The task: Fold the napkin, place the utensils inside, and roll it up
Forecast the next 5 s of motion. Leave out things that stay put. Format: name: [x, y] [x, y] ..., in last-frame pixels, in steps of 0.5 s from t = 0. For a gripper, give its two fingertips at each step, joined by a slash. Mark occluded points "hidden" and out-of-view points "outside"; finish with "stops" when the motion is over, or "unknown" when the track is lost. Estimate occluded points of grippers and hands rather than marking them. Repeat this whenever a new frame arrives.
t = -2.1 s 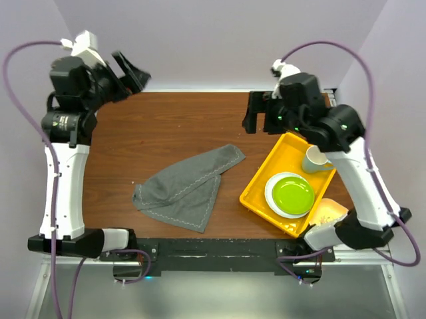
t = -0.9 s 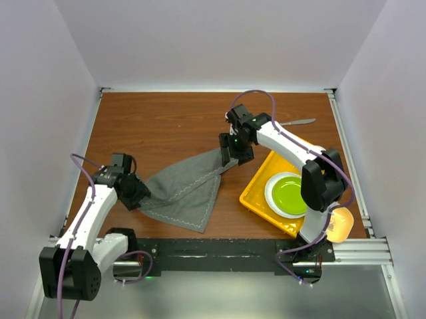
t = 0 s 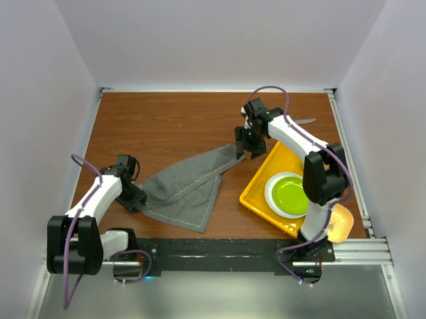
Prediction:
grey cloth napkin: [187, 187] [186, 187] [186, 187] [186, 187] [185, 187] [184, 187] [183, 187] [189, 170] [217, 133] [224, 117] [194, 141]
robot's left gripper: [138, 210]/[143, 205] [140, 209]/[142, 207] [137, 206]/[140, 202] [137, 204]/[138, 203] [137, 200]/[137, 200] [137, 196]/[137, 196] [140, 180]/[140, 180] [139, 101]/[139, 101] [125, 62]/[128, 58] [194, 143]/[206, 145] [184, 119]/[197, 120]
robot's right gripper: [238, 158]/[251, 158] [237, 159]/[251, 159] [237, 158]/[251, 158] [237, 157]/[251, 157] [238, 157]/[254, 157] [242, 158]/[254, 159] [239, 158]/[243, 158] [218, 99]/[218, 99] [223, 48]/[223, 48] [200, 71]/[200, 71] [188, 71]/[188, 71]

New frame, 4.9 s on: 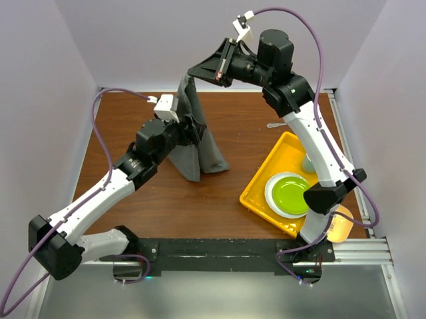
grey cloth napkin: [197, 140] [187, 142] [190, 138] [190, 130] [187, 126] [185, 151] [198, 172] [205, 183] stops
robot's left gripper: [187, 123]/[205, 125] [174, 130]/[189, 131] [181, 136]/[188, 137] [180, 123]/[180, 123] [139, 103]/[139, 103] [148, 120]/[148, 120] [151, 159]/[152, 158] [151, 161]/[165, 159] [171, 196]/[177, 191] [173, 195]/[178, 191] [175, 191]/[175, 191]
robot's right gripper: [189, 71]/[189, 71] [188, 70]/[188, 70] [189, 68]/[189, 68] [190, 63]/[190, 63] [224, 67]/[224, 67] [237, 77]/[237, 77] [204, 105]/[204, 105] [206, 114]/[220, 117] [218, 144]/[232, 145] [220, 147]/[234, 147] [221, 147]/[235, 148]

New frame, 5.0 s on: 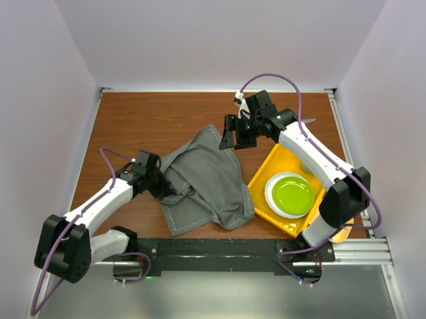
grey cloth napkin: [205, 183] [202, 181] [193, 182] [192, 182] [190, 180] [184, 173] [184, 167] stops
robot's left gripper: [175, 191]/[175, 191] [135, 165]/[135, 165] [101, 144]/[112, 140] [167, 158]/[172, 158] [165, 159]/[170, 158] [155, 140]/[161, 138] [128, 138]/[134, 136] [112, 164]/[117, 162] [106, 161]/[111, 158] [151, 157]/[156, 156] [162, 151]/[166, 150]
robot's right gripper: [221, 147]/[235, 148] [218, 154]/[231, 153] [210, 158]/[222, 158] [214, 165]/[224, 163] [212, 162]/[222, 160] [202, 140]/[212, 139] [195, 135]/[210, 133] [159, 197]/[167, 190] [162, 219]/[169, 211] [210, 161]/[221, 159] [220, 160]/[230, 158]

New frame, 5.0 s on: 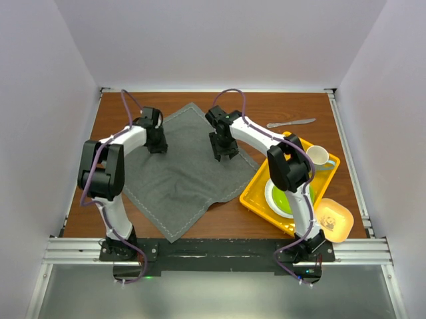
grey cloth napkin: [182, 167] [181, 165] [180, 159] [180, 159] [180, 159] [178, 156] [178, 156] [178, 156] [178, 156] [178, 155] [183, 155]
robot's left gripper: [162, 151]/[166, 150] [163, 144]/[167, 143] [156, 142]/[161, 140] [129, 158]/[134, 156] [130, 163]/[135, 160] [114, 157]/[124, 150] [90, 171]/[100, 161] [94, 171]/[102, 165] [94, 168]/[101, 164] [100, 161]/[101, 161] [98, 161]/[98, 161]
robot's right gripper: [220, 160]/[230, 157] [220, 153]/[229, 151] [215, 130]/[227, 129] [217, 147]/[229, 145] [232, 147]/[244, 145] [219, 131]/[236, 129] [206, 142]/[224, 138] [210, 146]/[227, 141] [210, 147]/[227, 142] [212, 152]/[229, 147] [212, 152]/[229, 147]

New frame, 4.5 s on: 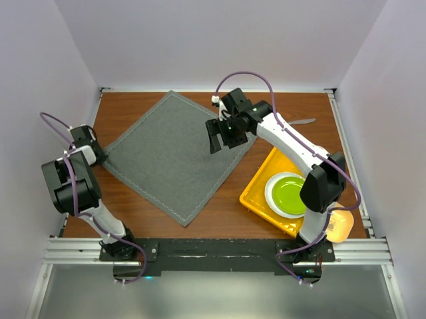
grey cloth napkin: [178, 155] [184, 155] [190, 156] [197, 155] [202, 153] [204, 152] [206, 151] stops
robot's left gripper: [100, 161]/[100, 161] [98, 160]/[98, 160] [148, 140]/[148, 140] [208, 133]/[208, 133] [233, 126]/[233, 126] [238, 128]/[238, 128] [245, 129]/[245, 129] [246, 131]/[246, 131] [247, 132]/[247, 132] stops
robot's right gripper: [212, 152]/[229, 147] [212, 152]/[229, 147] [220, 144]/[238, 141] [239, 132]/[258, 132] [245, 133]/[264, 134] [248, 134]/[267, 134] [249, 135]/[268, 136] [252, 135]/[272, 136] stops

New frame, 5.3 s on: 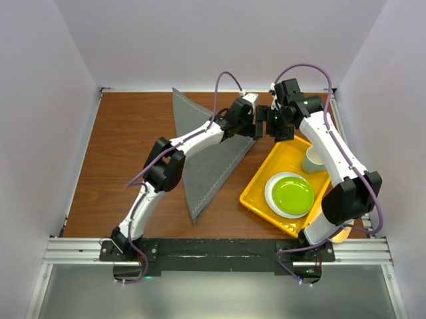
robot's left gripper: [243, 128]/[259, 132] [214, 143]/[214, 143] [203, 198]/[203, 198] [196, 218]/[196, 218] [201, 158]/[201, 158] [195, 129]/[195, 129] [189, 117]/[189, 117] [183, 107]/[183, 107] [179, 100]/[179, 100] [172, 99]/[172, 99] [155, 99]/[159, 97]
robot's right gripper: [255, 138]/[275, 140] [233, 145]/[248, 146] [197, 163]/[202, 164] [182, 176]/[187, 177] [188, 199]/[193, 200] [189, 207]/[190, 207] [193, 219]/[193, 219] [187, 214]/[187, 214] [187, 215]/[187, 215] [194, 221]/[194, 222] [191, 186]/[196, 186]

